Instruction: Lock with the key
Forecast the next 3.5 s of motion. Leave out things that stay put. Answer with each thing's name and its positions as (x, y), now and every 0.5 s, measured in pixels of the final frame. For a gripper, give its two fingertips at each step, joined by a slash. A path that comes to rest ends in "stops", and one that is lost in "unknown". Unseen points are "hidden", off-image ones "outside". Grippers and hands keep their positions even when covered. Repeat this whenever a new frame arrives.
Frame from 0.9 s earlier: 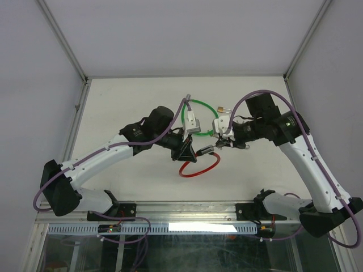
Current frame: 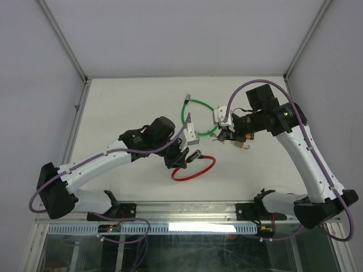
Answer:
red cable lock: (194, 167) (182, 158) (160, 138) (150, 128) (149, 128) (149, 130) stops
small silver keys: (220, 141) (212, 145) (195, 143) (181, 139) (176, 136) (178, 137) stops
robot's left gripper: (186, 166)/(186, 167) (168, 150)/(169, 150) (150, 132)/(151, 132) (137, 129)/(139, 126) (128, 132)/(135, 122) (128, 122)/(138, 113) (120, 87)/(135, 93) (112, 92)/(130, 104)
robot's right gripper: (219, 138)/(219, 138) (215, 135)/(215, 135) (196, 140)/(196, 140) (173, 133)/(174, 133) (176, 132)/(180, 129) (195, 115)/(204, 101) (223, 84)/(242, 71) (232, 77)/(254, 68)

